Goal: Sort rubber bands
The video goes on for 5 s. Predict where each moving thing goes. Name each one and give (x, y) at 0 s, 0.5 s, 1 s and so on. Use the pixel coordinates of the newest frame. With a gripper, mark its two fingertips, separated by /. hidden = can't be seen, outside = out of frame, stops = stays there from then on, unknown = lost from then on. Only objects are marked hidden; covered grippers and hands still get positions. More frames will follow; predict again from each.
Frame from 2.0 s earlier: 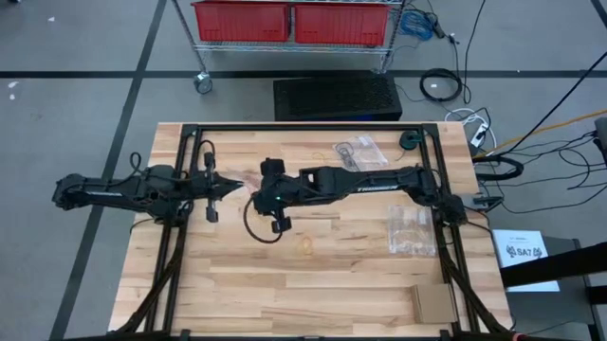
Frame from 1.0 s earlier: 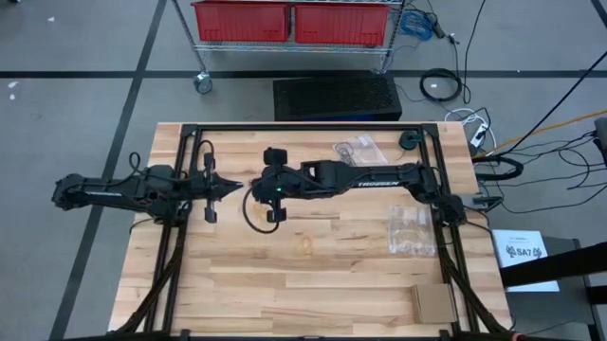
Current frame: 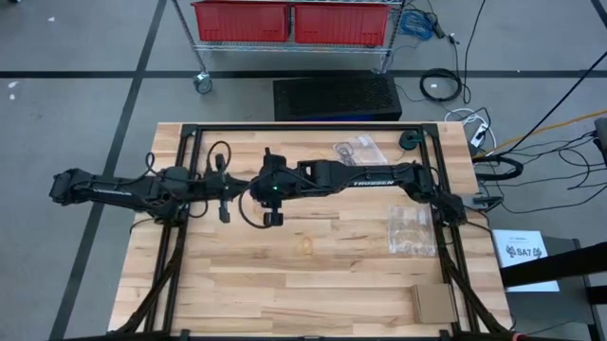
clear zip bag with red rubber bands: (261, 191) (267, 190) (274, 191) (281, 192) (280, 194) (279, 194) (288, 195) (297, 196) (305, 197) (305, 200) (301, 204)
robot's left gripper: (256, 185)/(256, 185) (256, 182)/(256, 182) (259, 184)/(259, 184) (263, 187)/(263, 187) (263, 187)/(263, 187) (266, 187)/(266, 187) (278, 178)/(278, 178) (297, 201)/(297, 203) (309, 206)/(308, 219) (300, 185)/(301, 189) (301, 183)/(302, 183)
robot's right gripper: (254, 196)/(254, 190) (266, 196)/(266, 184) (271, 191)/(272, 179) (287, 188)/(288, 175) (324, 193)/(324, 187) (329, 213)/(329, 213) (332, 216)/(332, 215) (332, 214)/(332, 214) (332, 215)/(333, 210) (332, 193)/(336, 190) (309, 194)/(313, 192)

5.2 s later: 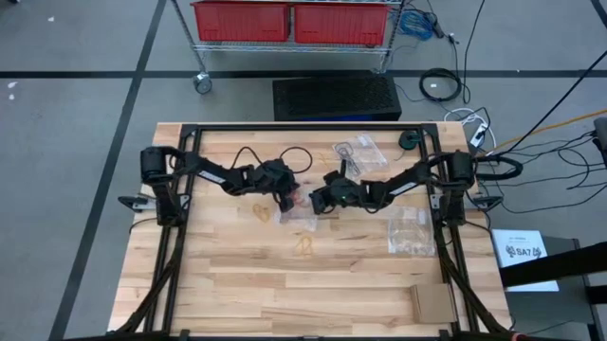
clear zip bag with red rubber bands: (298, 206) (303, 206) (307, 207) (308, 207) (308, 207) (309, 207) (310, 217) (307, 214) (312, 210) stops
robot's left gripper: (299, 186)/(299, 187) (296, 190)/(296, 190) (294, 193)/(294, 193) (294, 179)/(294, 179) (295, 184)/(296, 192) (295, 183)/(296, 192) (292, 175)/(294, 184) (295, 193)/(295, 202) (299, 192)/(298, 201) (302, 200)/(300, 209) (302, 203)/(302, 203)
robot's right gripper: (310, 194)/(313, 192) (317, 191)/(317, 191) (327, 184)/(327, 184) (324, 184)/(324, 184) (327, 192)/(328, 191) (322, 193)/(329, 188) (320, 194)/(320, 194) (304, 191)/(304, 191) (311, 200)/(311, 200) stops

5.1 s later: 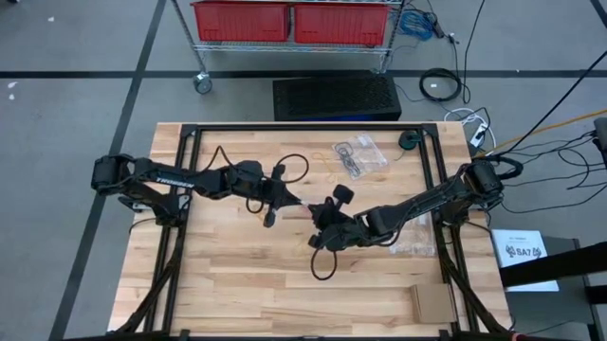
robot's right gripper: (309, 205)/(310, 204) (300, 209)/(304, 201) (302, 205)/(303, 201) (306, 205)/(306, 204) (318, 211)/(318, 211) (333, 218)/(333, 218) (337, 217)/(337, 216) (328, 215)/(331, 207) (324, 206)/(328, 198) (330, 204)/(330, 203) (342, 208)/(342, 208)

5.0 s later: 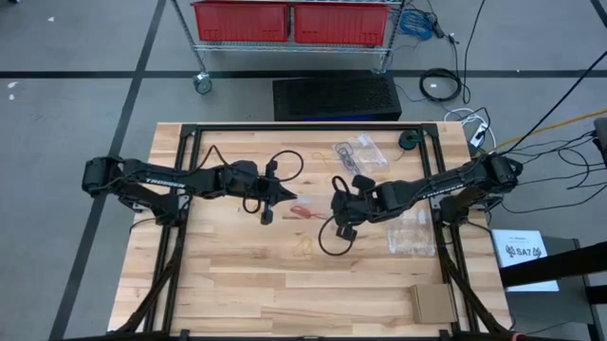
clear zip bag with red rubber bands: (312, 207) (307, 197) (277, 165) (277, 160) stops
empty clear zip bag: (412, 230) (412, 230) (412, 230) (412, 230) (412, 230) (411, 230) (407, 230) (397, 231) (387, 232) (359, 221) (347, 215)
robot's left gripper: (296, 196)/(296, 196) (288, 178)/(288, 178) (258, 149)/(258, 149) (257, 150)/(259, 153) (257, 150)/(259, 152) (268, 156)/(268, 156) (280, 165)/(280, 165) (280, 170)/(280, 170) stops
robot's right gripper: (342, 208)/(342, 208) (346, 206)/(346, 205) (345, 204)/(345, 203) (348, 208)/(348, 207) (388, 224)/(388, 224) (412, 254)/(412, 254) (392, 250)/(392, 250) (397, 237)/(397, 237) (375, 240)/(375, 240) (348, 219)/(348, 219) (359, 208)/(359, 208)

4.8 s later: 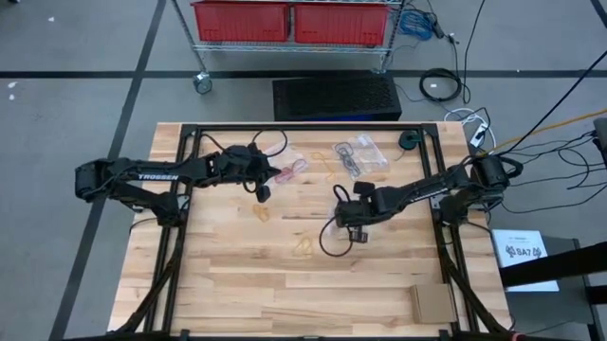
empty clear zip bag: (346, 217) (349, 213) (340, 207) (339, 207) (339, 206) (338, 204) (320, 214) stops
robot's left gripper: (279, 172)/(279, 172) (279, 171)/(279, 171) (279, 171)/(279, 171) (279, 172)/(280, 173) (279, 173)/(279, 173) (280, 173)/(280, 173) (287, 188)/(287, 188) (297, 210)/(295, 219) (304, 210)/(303, 218) stops
robot's right gripper: (352, 212)/(352, 212) (362, 211)/(362, 211) (354, 210)/(354, 210) (349, 228)/(349, 225) (352, 233)/(350, 225) (337, 226)/(337, 225) (321, 227)/(321, 227) (320, 216)/(320, 216) (316, 217)/(316, 217) stops

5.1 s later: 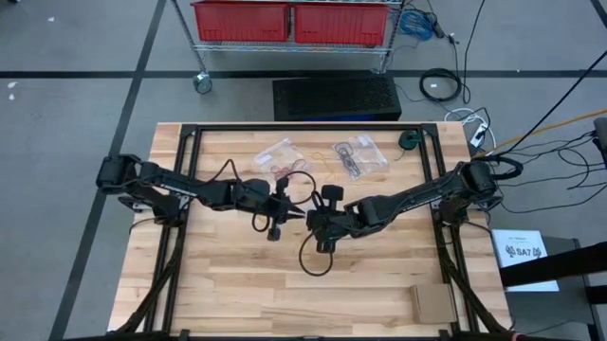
empty clear zip bag: (320, 217) (319, 216) (318, 213) (317, 208) (316, 205) (316, 205) (316, 205) (316, 205) (316, 205) (315, 203) (314, 200)
robot's right gripper: (312, 215)/(312, 215) (311, 216)/(312, 214) (308, 216)/(311, 208) (317, 224)/(319, 218) (317, 230)/(319, 224) (313, 222)/(315, 216) (306, 220)/(309, 211) (306, 210)/(310, 200) (305, 209)/(309, 200) (307, 206)/(307, 206) (316, 210)/(316, 210)

